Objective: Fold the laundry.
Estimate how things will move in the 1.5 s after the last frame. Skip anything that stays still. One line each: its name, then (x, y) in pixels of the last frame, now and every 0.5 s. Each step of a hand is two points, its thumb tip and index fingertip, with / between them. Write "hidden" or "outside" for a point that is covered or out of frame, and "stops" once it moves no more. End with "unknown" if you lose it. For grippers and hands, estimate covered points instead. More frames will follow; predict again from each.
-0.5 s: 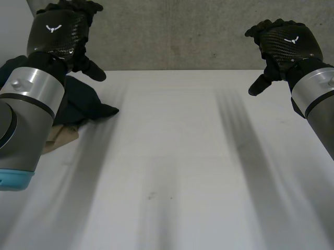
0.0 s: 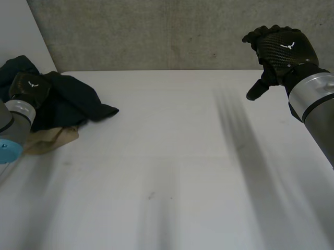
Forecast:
dark green cloth: (50, 97) (125, 114) (157, 151) (166, 169)
left robot hand: (50, 100)/(51, 82) (150, 117)/(159, 82) (137, 131)/(152, 92) (119, 182)/(135, 135)
right robot hand: (249, 97)/(244, 40) (253, 95)/(248, 38) (242, 121)/(228, 69) (217, 174)/(198, 131)

